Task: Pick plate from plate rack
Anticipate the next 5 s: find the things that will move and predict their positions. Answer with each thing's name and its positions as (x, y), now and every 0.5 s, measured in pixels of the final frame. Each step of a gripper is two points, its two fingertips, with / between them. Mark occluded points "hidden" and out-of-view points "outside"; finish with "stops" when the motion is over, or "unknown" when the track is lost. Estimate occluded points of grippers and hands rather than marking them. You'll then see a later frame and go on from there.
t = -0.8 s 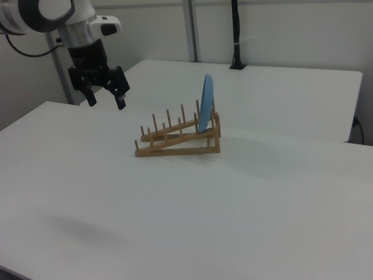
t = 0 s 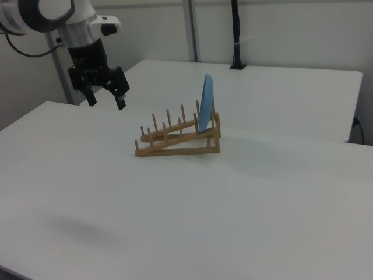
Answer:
blue plate: (206, 103) (206, 103) (206, 103) (206, 103) (206, 100) (206, 95) (206, 89) (194, 91) (158, 115) (123, 140) (109, 162)
black robot gripper: (93, 104)/(122, 108) (106, 107)/(138, 107) (143, 101)/(168, 102) (191, 92)/(206, 96) (204, 92)/(214, 96) (207, 94)/(213, 97) (208, 94)/(212, 96) (198, 95)/(202, 97) (170, 115)/(174, 118) (141, 135)/(145, 138) (130, 157)/(134, 160)

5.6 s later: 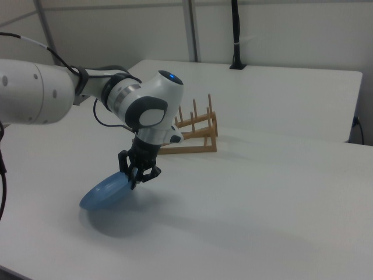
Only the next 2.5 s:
blue plate: (108, 190) (110, 194) (109, 196) stops
black robot gripper: (128, 184)/(132, 188) (119, 182)/(140, 194) (106, 145)/(127, 160) (93, 108)/(114, 126) (94, 93)/(116, 108) (106, 95)/(130, 103)

